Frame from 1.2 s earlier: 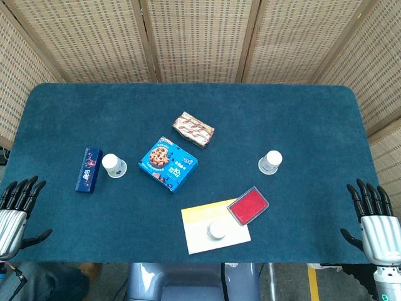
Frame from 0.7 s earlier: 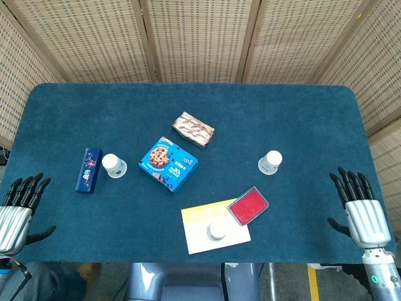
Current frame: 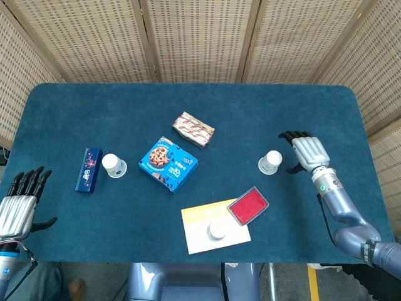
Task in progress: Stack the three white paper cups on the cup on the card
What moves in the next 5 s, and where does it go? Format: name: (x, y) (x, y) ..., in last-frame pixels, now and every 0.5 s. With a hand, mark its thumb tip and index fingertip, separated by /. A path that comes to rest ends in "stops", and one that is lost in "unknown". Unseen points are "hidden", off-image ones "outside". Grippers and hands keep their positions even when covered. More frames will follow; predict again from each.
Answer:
white paper cup: (270, 162) (270, 162) (269, 163) (261, 171) (249, 201) (234, 222) (219, 228) (217, 229) stops
left robot hand: (56, 218)/(51, 171) (57, 218)/(52, 171) (56, 217)/(51, 170) (57, 219)/(52, 172) (58, 223)/(53, 175) (58, 224)/(54, 176) (58, 224)/(54, 176) (58, 224)/(54, 176) (57, 222)/(54, 174) (57, 206)/(56, 159) (82, 186)/(93, 143)
right robot hand: (287, 171)/(279, 136) (273, 171)/(267, 145) (273, 167)/(271, 149) (266, 177)/(262, 158) (257, 209)/(247, 188) (243, 230)/(229, 209) (228, 235)/(213, 215) (226, 236)/(208, 213) (243, 232)/(211, 196) (287, 191)/(260, 157) (319, 207)/(311, 166)

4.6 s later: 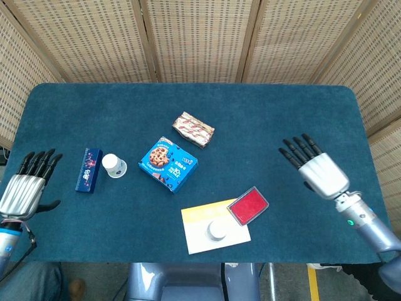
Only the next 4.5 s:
white paper cup: (114, 166) (114, 166) (114, 166) (113, 166) (152, 196) (192, 220) (214, 228) (216, 229) stops
left robot hand: (60, 201)/(61, 155) (88, 182)/(101, 140) (102, 176)/(115, 145) (108, 172)/(115, 154) (140, 200)/(157, 185) (179, 220)/(203, 212) (205, 225)/(229, 222) (210, 226)/(233, 224) (212, 228)/(241, 224) (197, 213)/(232, 200)
right robot hand: (305, 182)/(279, 149) (323, 213)/(318, 170) (327, 218)/(325, 175) (329, 219)/(329, 176) (332, 217)/(335, 174) (337, 215)/(342, 171) (343, 214)/(349, 169) (346, 214)/(353, 169) (348, 213)/(357, 168) (348, 214)/(357, 169)

